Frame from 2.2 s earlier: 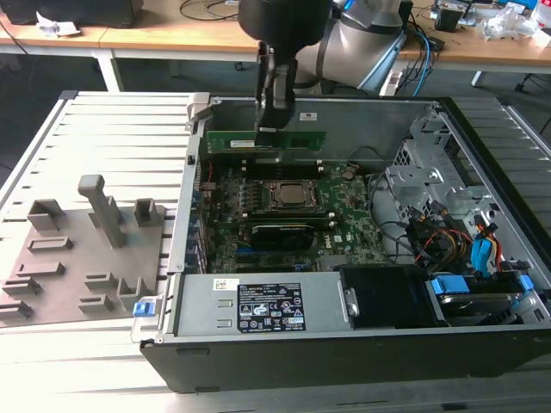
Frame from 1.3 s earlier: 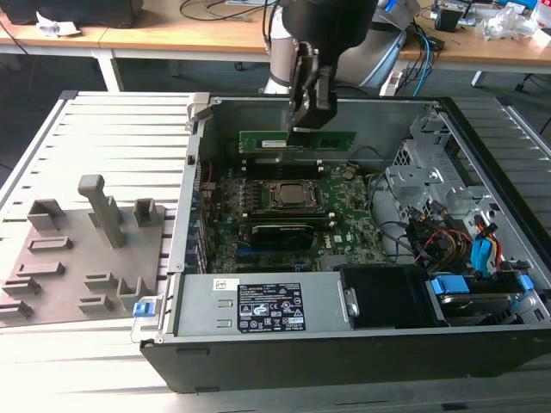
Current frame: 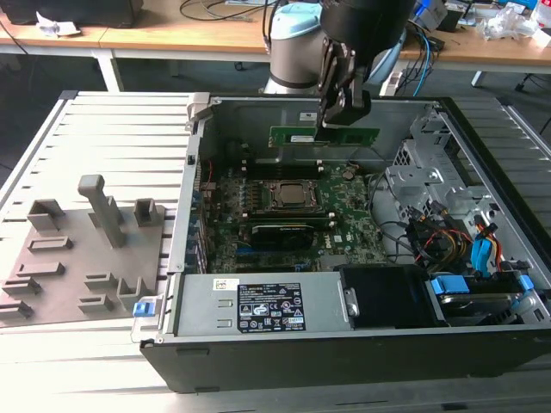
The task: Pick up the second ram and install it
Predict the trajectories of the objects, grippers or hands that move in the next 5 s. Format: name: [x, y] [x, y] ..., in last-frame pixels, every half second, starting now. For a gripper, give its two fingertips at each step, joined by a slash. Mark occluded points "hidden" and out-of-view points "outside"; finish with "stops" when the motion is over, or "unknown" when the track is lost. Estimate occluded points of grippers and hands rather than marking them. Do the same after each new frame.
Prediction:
green RAM stick: [324, 138] [323, 138] [323, 141] [322, 146] [321, 151] [321, 153] stops
gripper: [308, 154]/[308, 156] [308, 153]/[308, 156] [308, 159]/[308, 161] [308, 164]/[308, 166] [308, 168]/[308, 170] stops

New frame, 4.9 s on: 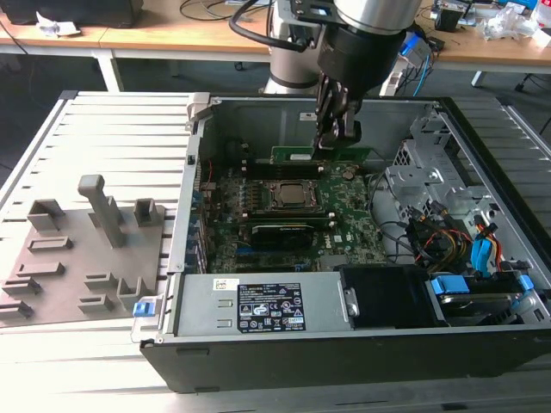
green RAM stick: [320, 156] [320, 155] [319, 157] [318, 160] [317, 164] [317, 166] [316, 168] [316, 170] [316, 172] stops
gripper: [307, 172]/[307, 175] [306, 171]/[306, 174] [306, 174]/[306, 176] [305, 178]/[306, 180] [305, 180]/[306, 182] [305, 183]/[305, 185] [305, 185]/[305, 187] [304, 187]/[305, 189] [304, 189]/[305, 191] stops

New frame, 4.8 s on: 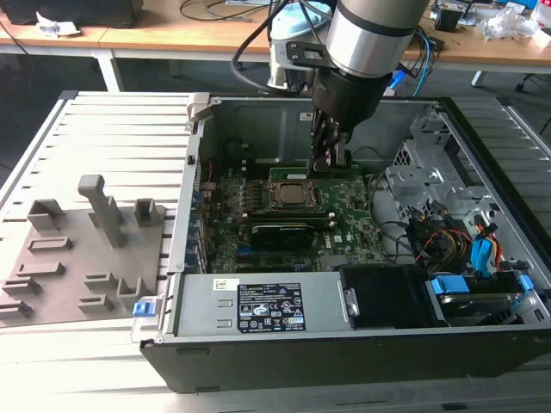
green RAM stick: [315, 176] [315, 177] [314, 179] [314, 180] [313, 182] [312, 183] [311, 183] [310, 183] [308, 183] [308, 185] [307, 187]
gripper: [304, 192]/[304, 195] [304, 194]/[304, 196] [303, 196]/[304, 198] [303, 197]/[304, 200] [303, 198]/[304, 201] [303, 201]/[303, 203] [299, 201]/[300, 203] stops

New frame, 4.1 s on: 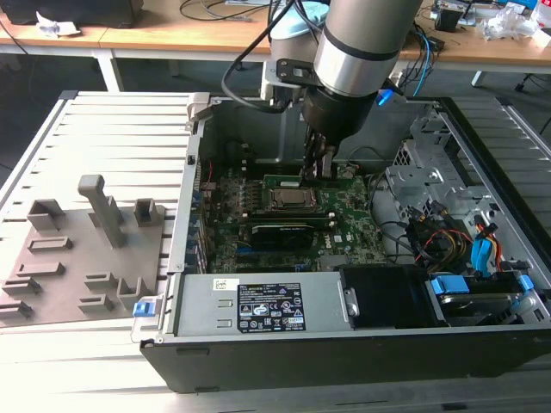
green RAM stick: [308, 183] [307, 186] [307, 188] [306, 190] [305, 193] [304, 195] [303, 198] [299, 203] [294, 207] stops
gripper: [297, 201]/[297, 203] [297, 202]/[297, 204] [296, 204]/[297, 206] [296, 208]/[296, 211] [295, 211]/[295, 213] [295, 213]/[295, 215] [294, 216]/[294, 218] [288, 220]/[288, 222] [283, 225]/[283, 227] stops

